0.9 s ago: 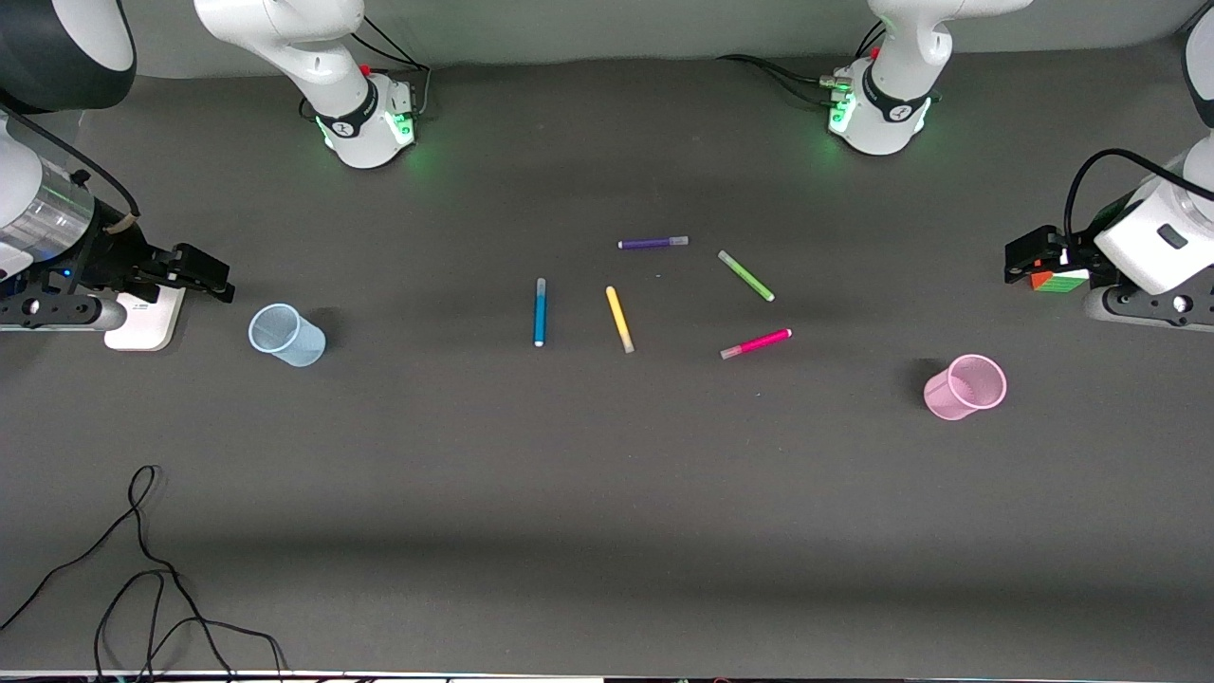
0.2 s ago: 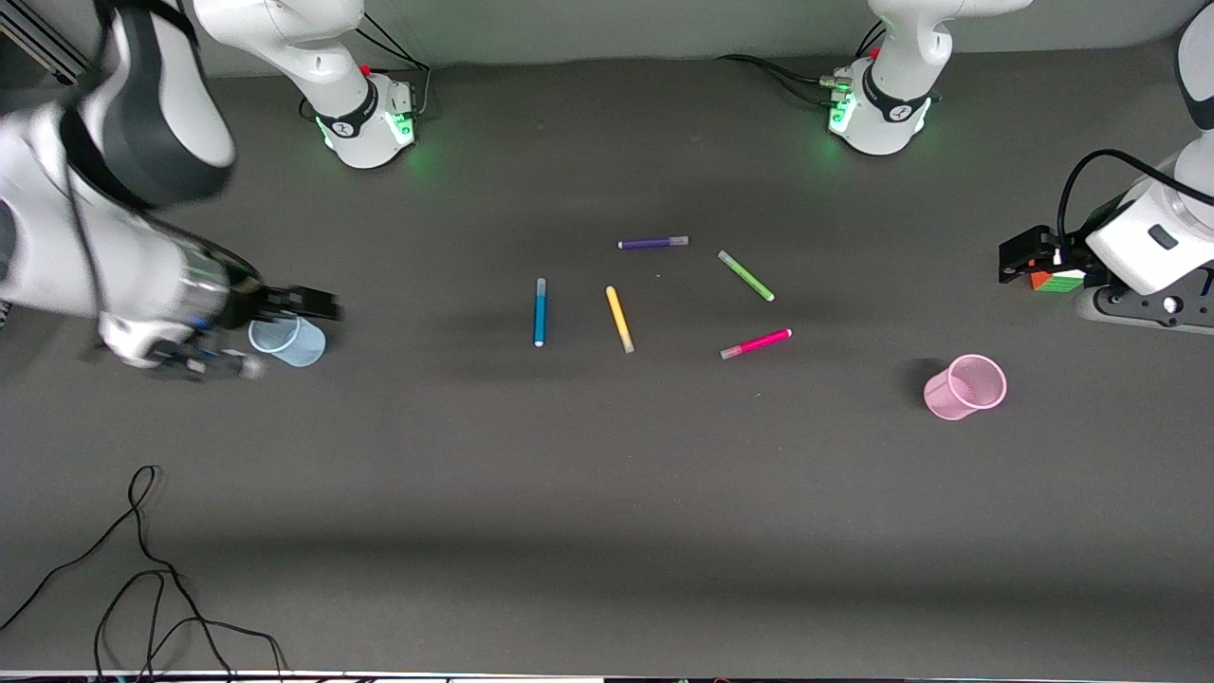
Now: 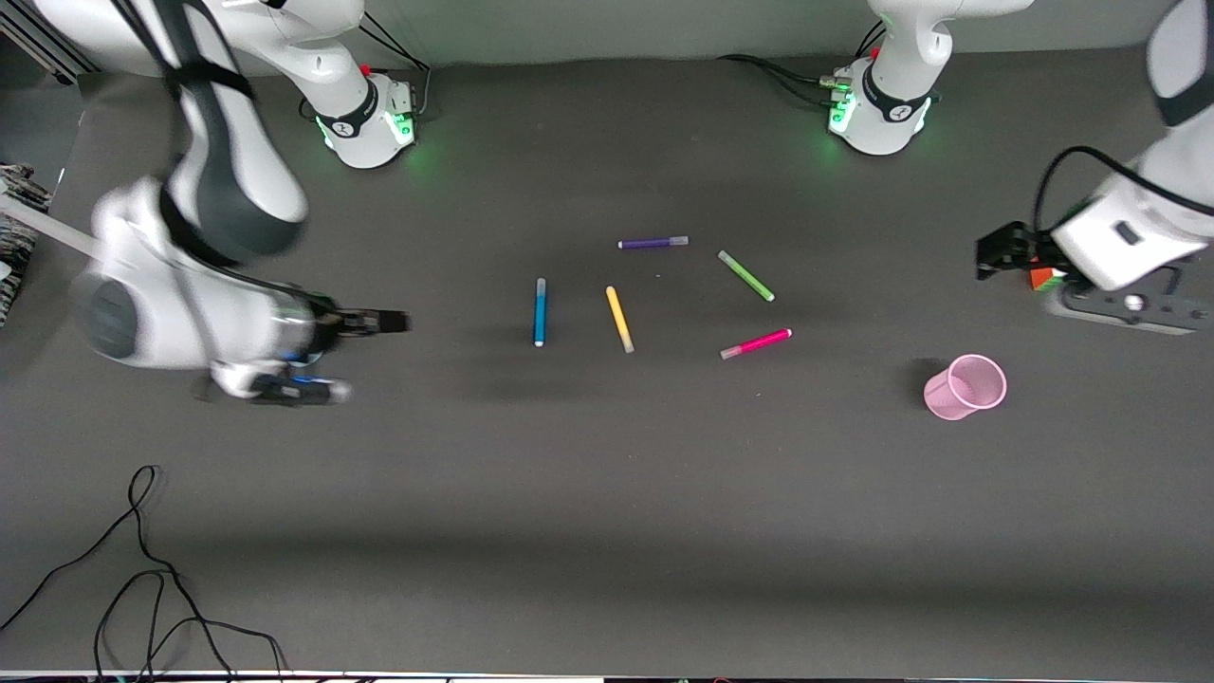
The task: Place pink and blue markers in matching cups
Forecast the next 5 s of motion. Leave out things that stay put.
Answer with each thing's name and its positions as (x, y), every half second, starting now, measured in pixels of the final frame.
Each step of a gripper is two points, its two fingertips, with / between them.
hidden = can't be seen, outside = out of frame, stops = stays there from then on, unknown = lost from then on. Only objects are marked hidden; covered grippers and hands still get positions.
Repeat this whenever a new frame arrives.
blue marker: (541, 311) (541, 311) (541, 311) (538, 312) (521, 317) (397, 336) (277, 341) (271, 339) (269, 339) (281, 342) (291, 343)
pink marker: (755, 343) (755, 343) (755, 343) (755, 343) (755, 343) (755, 343) (755, 347) (758, 363) (790, 379) (904, 356) (999, 327)
robot's left gripper: (981, 273)/(1058, 286) (835, 255)/(900, 284) (807, 239)/(861, 277) (788, 278)/(835, 312) (763, 306)/(804, 338) (756, 313)/(792, 345) (761, 322)/(792, 349) (773, 338)/(780, 345) (785, 358)/(793, 363) (920, 310)/(931, 314) (1010, 284)/(1022, 286)
robot's right gripper: (354, 325)/(407, 322) (492, 344)/(541, 343) (511, 340)/(554, 345) (524, 333)/(540, 336) (516, 337)/(524, 338) (372, 361)/(382, 364) (246, 358)/(257, 358) (244, 353)/(255, 352) (250, 354)/(260, 353) (250, 351)/(262, 349) (228, 350)/(278, 346)

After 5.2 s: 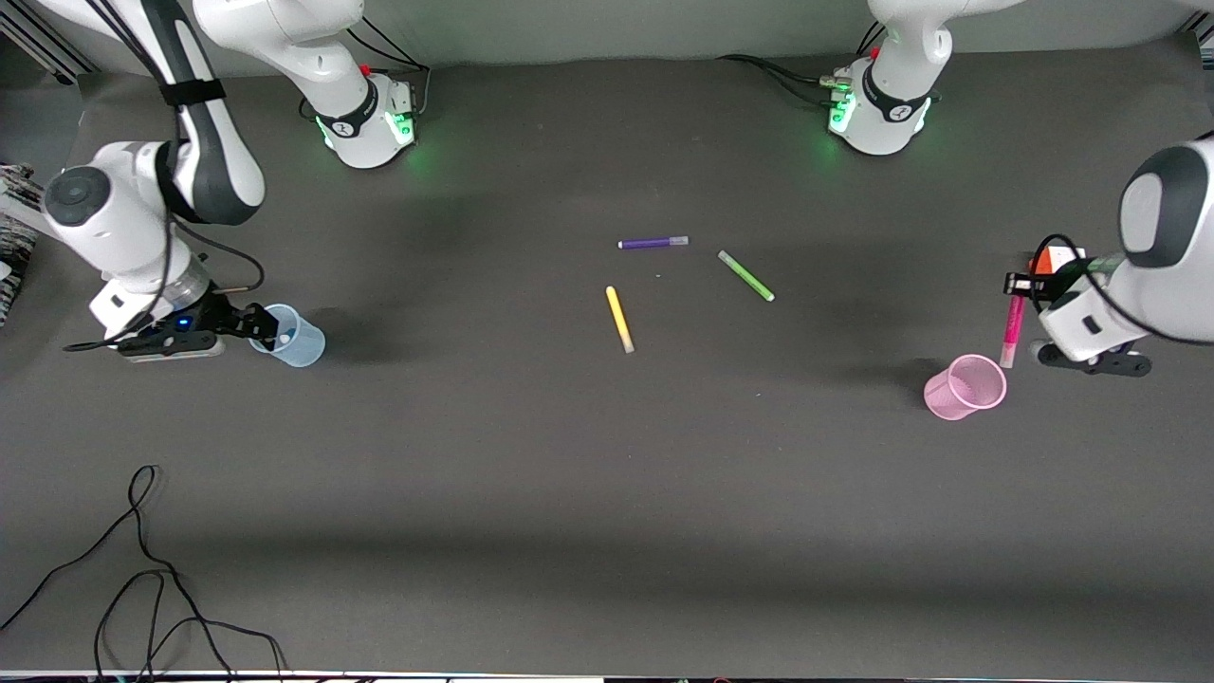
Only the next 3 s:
pink marker: (1013, 328) (991, 346) (975, 372) (970, 376) stops
robot's left gripper: (1011, 288)/(1023, 289) (991, 315)/(1002, 315) (972, 337)/(983, 338) (973, 347)/(1021, 348) (1000, 352)/(1068, 351) (1020, 313)/(1095, 313) (1008, 285)/(1085, 288)
robot's right gripper: (213, 352)/(269, 347) (180, 338)/(241, 333) (168, 293)/(235, 289) (155, 286)/(223, 283) (152, 289)/(220, 287) (157, 271)/(224, 267) (159, 295)/(226, 291)

